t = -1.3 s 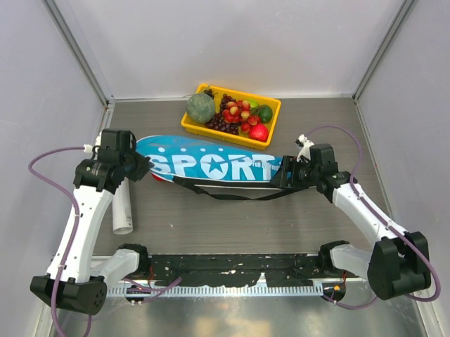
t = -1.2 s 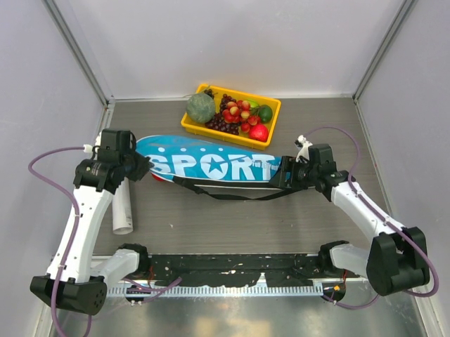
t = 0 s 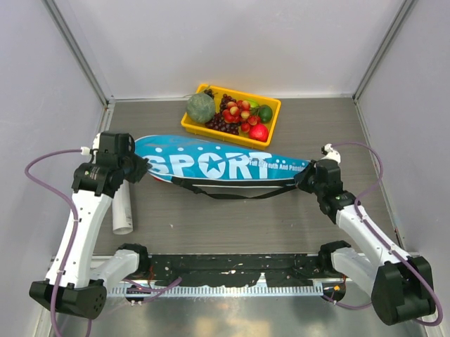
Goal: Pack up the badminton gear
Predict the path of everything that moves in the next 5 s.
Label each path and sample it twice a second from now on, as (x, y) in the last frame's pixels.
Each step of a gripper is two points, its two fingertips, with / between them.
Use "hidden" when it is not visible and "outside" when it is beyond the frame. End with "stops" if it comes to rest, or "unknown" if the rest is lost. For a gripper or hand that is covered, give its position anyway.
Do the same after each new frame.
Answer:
blue racket bag: (215, 163) (214, 161) (212, 157) (213, 157) (213, 157) (213, 157) (214, 158) (215, 154) (215, 154) (220, 160) (243, 181)
robot's left gripper: (148, 166)/(148, 166) (147, 163)/(148, 163) (146, 157)/(147, 157) (147, 157)/(148, 156) (147, 157)/(148, 156) (148, 157)/(148, 156) (148, 158)/(149, 157) (145, 158)/(146, 157) (146, 156)/(147, 155) (143, 159)/(143, 158) (172, 179)/(173, 179)
robot's right gripper: (296, 177)/(297, 177) (277, 180)/(292, 179) (271, 183)/(286, 182) (269, 182)/(282, 181) (272, 182)/(277, 181) (275, 180)/(276, 180) (275, 183)/(275, 183) (298, 174)/(299, 174) (327, 174)/(327, 174) (322, 169)/(323, 169) (340, 145)/(361, 156)

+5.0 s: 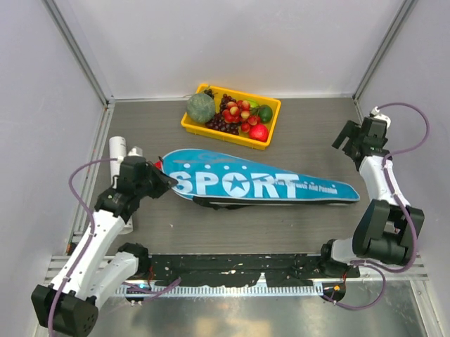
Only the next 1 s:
blue racket bag: (245, 183) (261, 199) (259, 197)
robot's left gripper: (175, 182)/(176, 181) (182, 193)/(190, 187) (165, 155)/(190, 154)
robot's right gripper: (337, 143)/(360, 154) (289, 156)/(314, 156) (284, 171)/(307, 170)

